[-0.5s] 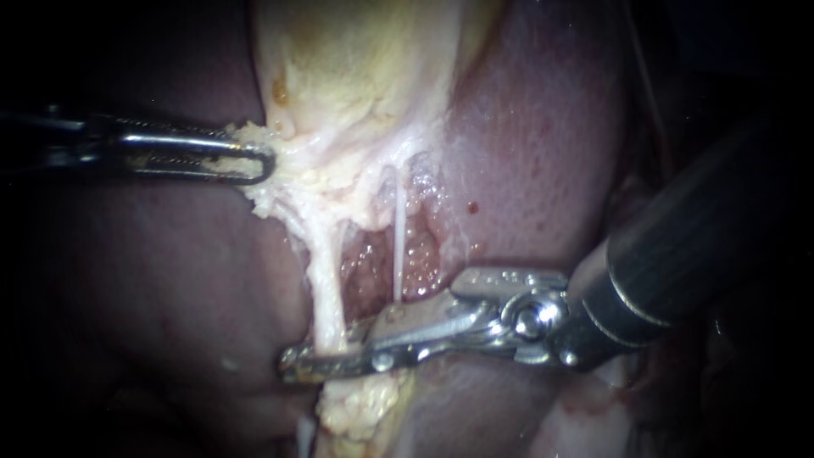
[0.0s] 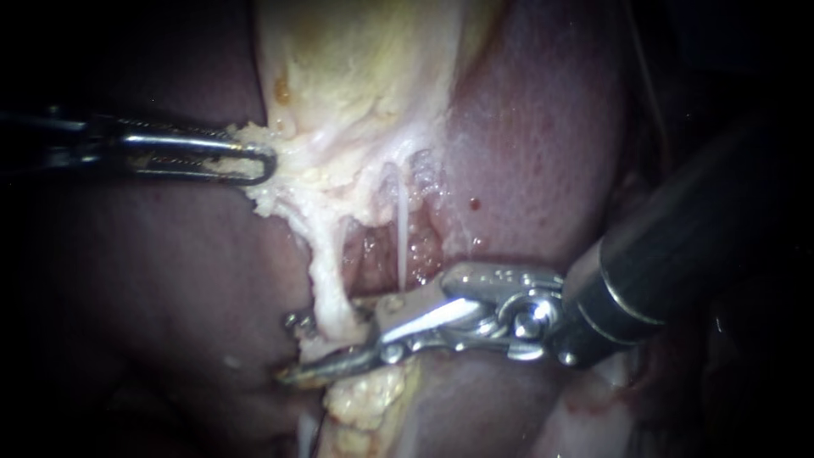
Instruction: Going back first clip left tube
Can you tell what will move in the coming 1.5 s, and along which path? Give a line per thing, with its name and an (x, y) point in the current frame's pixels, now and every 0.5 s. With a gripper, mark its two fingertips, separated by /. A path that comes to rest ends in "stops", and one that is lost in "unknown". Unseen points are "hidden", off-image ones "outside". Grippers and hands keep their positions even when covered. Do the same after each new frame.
white surgical clip: (333, 341) (341, 314) (346, 319) (351, 324)
yellowish gallbladder with white tubes: (362, 108) (362, 108) (373, 112) (384, 116)
left gripper: (275, 162)/(272, 170) (275, 164)/(272, 173) (294, 172)/(291, 181) (313, 180)/(309, 189)
right gripper: (285, 321)/(276, 379) (310, 276)/(307, 341) (383, 256)/(383, 327) (457, 237)/(459, 313)

